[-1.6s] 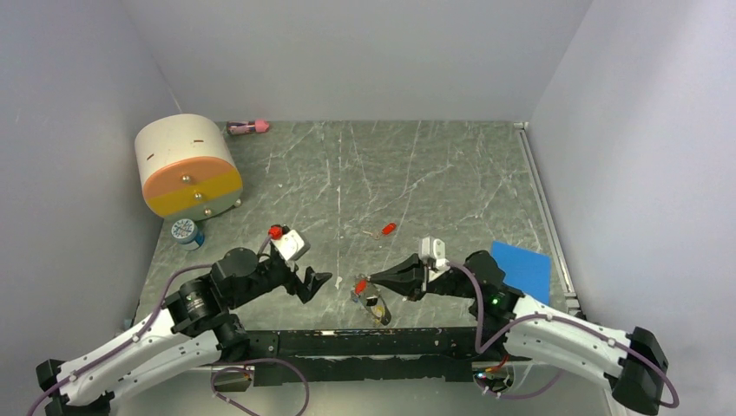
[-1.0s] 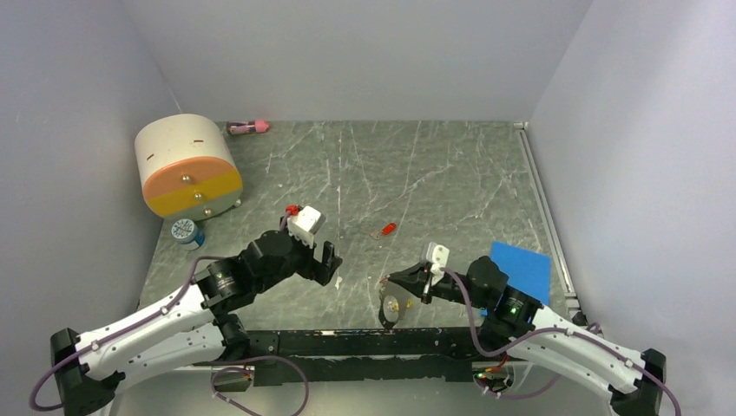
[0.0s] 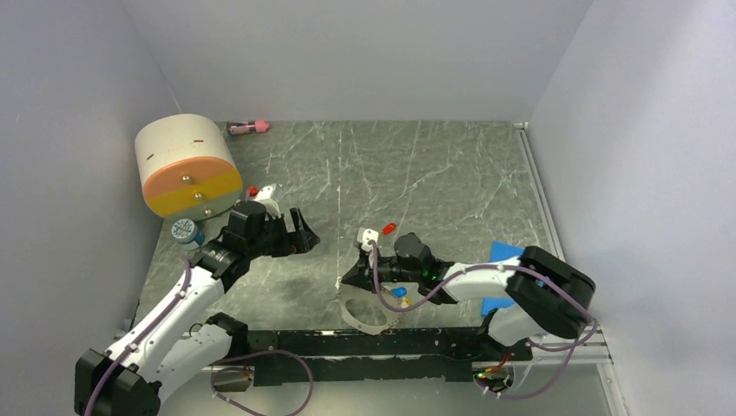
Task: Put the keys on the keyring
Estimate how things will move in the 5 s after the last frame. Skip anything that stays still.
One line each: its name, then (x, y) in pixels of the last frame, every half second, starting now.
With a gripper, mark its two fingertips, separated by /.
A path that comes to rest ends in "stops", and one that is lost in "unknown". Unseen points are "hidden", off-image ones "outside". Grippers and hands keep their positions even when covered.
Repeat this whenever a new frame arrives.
large metal keyring with tagged keys: (368, 309) (366, 308) (365, 307) (365, 307) (365, 307) (363, 308) (362, 308) (357, 304) (357, 303) (358, 301) (359, 292)
robot's left gripper: (292, 242)/(318, 239) (299, 254)/(323, 251) (331, 274)/(348, 276) (348, 290)/(363, 298) (349, 292)/(365, 301) (369, 299)/(380, 307) (382, 291)/(391, 295) (365, 282)/(378, 286) (322, 268)/(340, 270) (306, 275)/(327, 274) (316, 274)/(334, 276)
robot's right gripper: (341, 280)/(341, 279) (336, 274)/(344, 254) (383, 262)/(394, 255) (398, 291)/(410, 295) (390, 308)/(404, 315) (394, 312)/(405, 317) (398, 303)/(408, 306) (393, 298)/(405, 297) (375, 314)/(387, 309) (365, 330)/(381, 324) (371, 302)/(389, 298)

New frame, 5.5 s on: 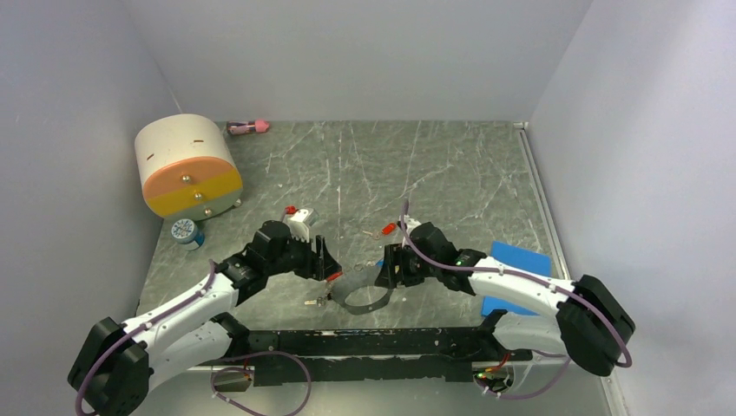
robot's left gripper: (324, 262)/(340, 267) (336, 265)/(346, 269) (355, 258)/(362, 261) (364, 258)/(369, 260) (369, 260)/(370, 261) (364, 254)/(364, 254) (360, 253)/(367, 256) (364, 258)/(369, 261) (383, 265)/(388, 268) (392, 281)/(395, 283) (386, 272)/(392, 276)
robot's right gripper: (376, 282)/(393, 279) (379, 276)/(394, 273) (387, 273)/(400, 272) (388, 272)/(402, 271) (390, 272)/(403, 271) (389, 280)/(402, 280) (388, 279)/(401, 278) (387, 259)/(397, 260) (391, 251)/(400, 252) (389, 255)/(397, 256) (390, 262)/(396, 263)

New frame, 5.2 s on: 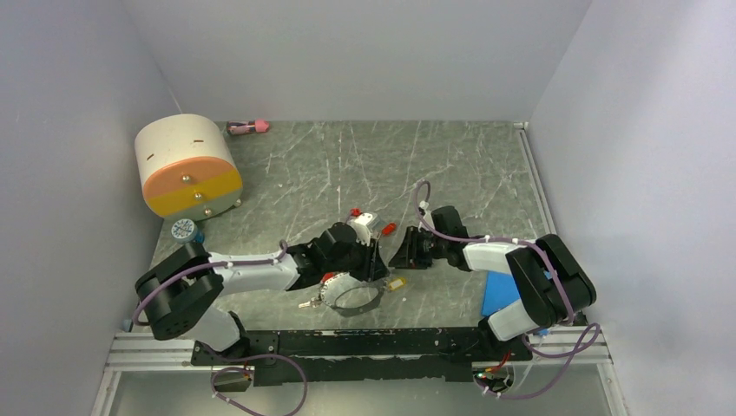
large metal keyring with tagged keys: (352, 293) (352, 293) (352, 293) (352, 293) (352, 293) (352, 293) (353, 289) (356, 284) (362, 275) (367, 294) (369, 295)
robot's left gripper: (383, 270)/(389, 273) (380, 275)/(383, 276) (383, 276)/(383, 276) (383, 275)/(383, 275) (379, 276)/(379, 276) (379, 277)/(379, 277) (379, 275)/(379, 275) (368, 253)/(369, 254) (358, 252)/(360, 258) (365, 263)/(366, 270) (368, 272)/(368, 280)
robot's right gripper: (390, 264)/(395, 265) (389, 274)/(393, 276) (389, 274)/(391, 275) (387, 266)/(389, 267) (392, 267)/(398, 270) (388, 273)/(390, 274) (387, 271)/(387, 271) (386, 251)/(386, 251) (382, 247)/(382, 247) (374, 271)/(374, 271) (372, 274)/(372, 274)

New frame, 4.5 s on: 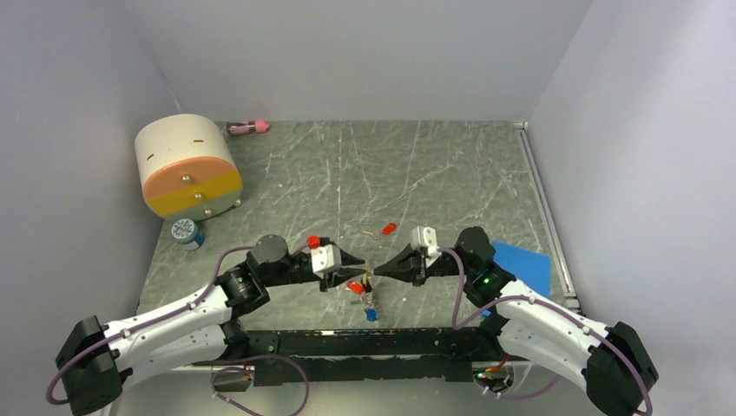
robot's left gripper: (365, 262)/(366, 270) (368, 272)/(368, 280) (370, 279)/(370, 279) (366, 270)/(366, 270) (359, 267)/(359, 267) (358, 270)/(358, 270) (358, 272)/(358, 272) (357, 271)/(357, 273) (350, 271)/(355, 286) (355, 265)/(359, 280) (360, 271)/(361, 279)
robot's right gripper: (374, 271)/(374, 270) (372, 274)/(372, 274) (371, 275)/(371, 274) (374, 282)/(374, 257) (373, 281)/(373, 263) (365, 273)/(366, 256) (360, 271)/(360, 264) (358, 267)/(358, 267) (362, 268)/(362, 267) (362, 271)/(362, 270) (362, 275)/(362, 274)

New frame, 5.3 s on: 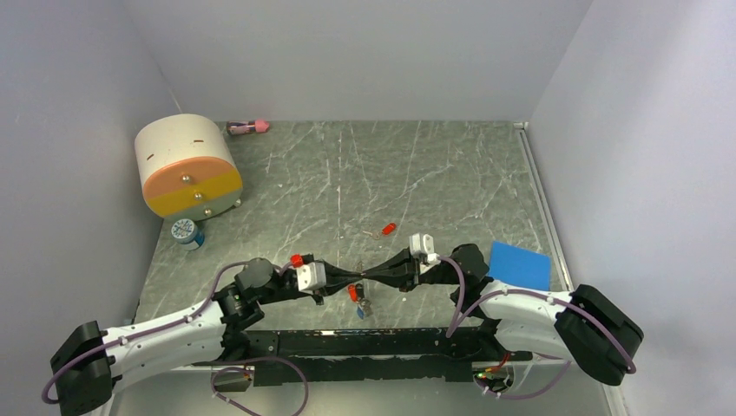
robot's right gripper: (362, 275)/(362, 274) (363, 276)/(365, 256) (370, 280)/(375, 247) (374, 266)/(389, 233) (369, 282)/(374, 248) (361, 278)/(360, 268) (360, 273)/(360, 273) stops

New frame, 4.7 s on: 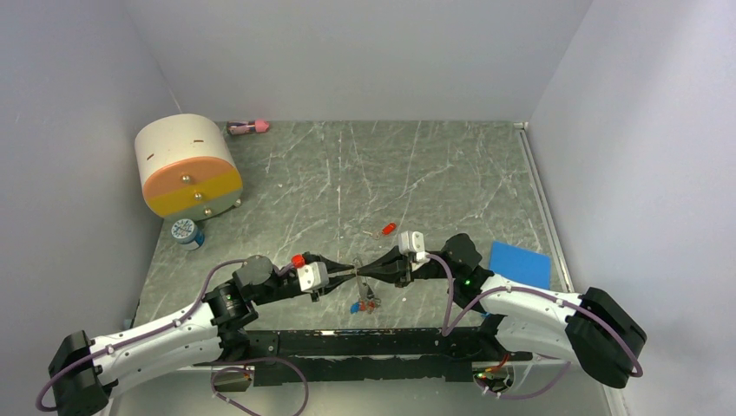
robot's right gripper: (356, 272)/(356, 272) (357, 272)/(357, 271) (359, 284)/(360, 250) (369, 250)/(389, 222) (388, 217)/(411, 217) (387, 229)/(399, 232) (381, 225)/(385, 226) (365, 212)/(386, 215) (374, 231)/(385, 231) (381, 231)/(382, 231) (385, 235)/(386, 234)

